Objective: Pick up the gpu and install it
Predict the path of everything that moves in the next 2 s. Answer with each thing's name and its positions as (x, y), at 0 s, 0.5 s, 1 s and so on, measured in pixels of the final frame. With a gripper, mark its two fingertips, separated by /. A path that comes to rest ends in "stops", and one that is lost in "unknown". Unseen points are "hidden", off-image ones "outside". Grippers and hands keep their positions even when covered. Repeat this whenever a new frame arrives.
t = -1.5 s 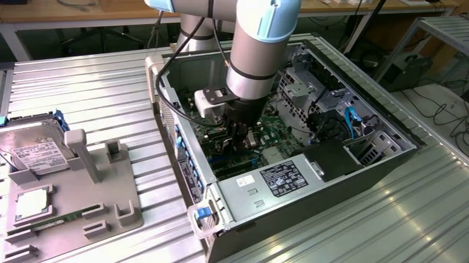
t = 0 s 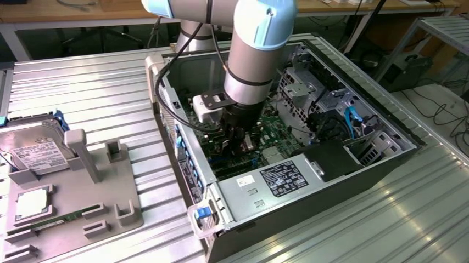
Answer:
gripper: (228, 148)/(233, 156) (230, 142)/(234, 151) (232, 135)/(236, 145) (234, 128)/(239, 138) (234, 129)/(238, 136)

